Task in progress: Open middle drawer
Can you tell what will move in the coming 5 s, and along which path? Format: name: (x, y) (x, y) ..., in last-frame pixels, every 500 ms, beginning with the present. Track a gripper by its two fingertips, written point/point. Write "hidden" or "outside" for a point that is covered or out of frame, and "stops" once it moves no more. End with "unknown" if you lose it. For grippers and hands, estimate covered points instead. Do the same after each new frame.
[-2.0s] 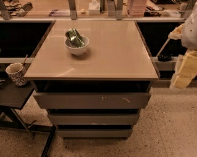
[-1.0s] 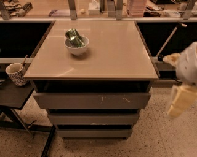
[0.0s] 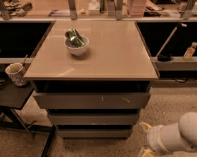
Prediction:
robot gripper: (140, 124)/(137, 156) (139, 126)/(133, 156) (138, 129)/(130, 156) (137, 130)/(127, 156) (139, 121)/(127, 151) (139, 109)/(125, 145) (132, 104)/(119, 142) (128, 109)/(114, 148) (127, 111)/(113, 147) (128, 112)/(114, 144) (128, 113)/(114, 142)

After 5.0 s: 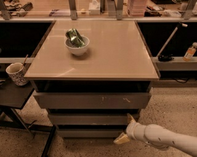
robot gripper: (128, 113)/(114, 142) (120, 109)/(108, 137) (116, 107)/(104, 134) (117, 107)/(104, 133) (119, 107)/(106, 132) (116, 109)/(107, 126) (113, 111)/(109, 120) (112, 112)/(108, 121) (112, 114)/(108, 123) (112, 116)/(108, 124) (112, 117)/(108, 126)

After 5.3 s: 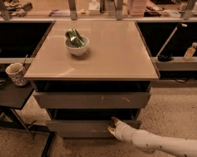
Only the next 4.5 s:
gray drawer: (94, 122) (93, 123) (93, 124) (93, 125) (93, 126) (93, 126) stops
robot gripper: (111, 117)/(108, 126) (111, 120)/(107, 130) (111, 123)/(107, 132) (111, 124)/(107, 133) (111, 126)/(107, 135) (111, 128)/(107, 137) (109, 129)/(105, 138) (108, 130)/(105, 138) (109, 130)/(103, 142) (109, 129)/(101, 147)

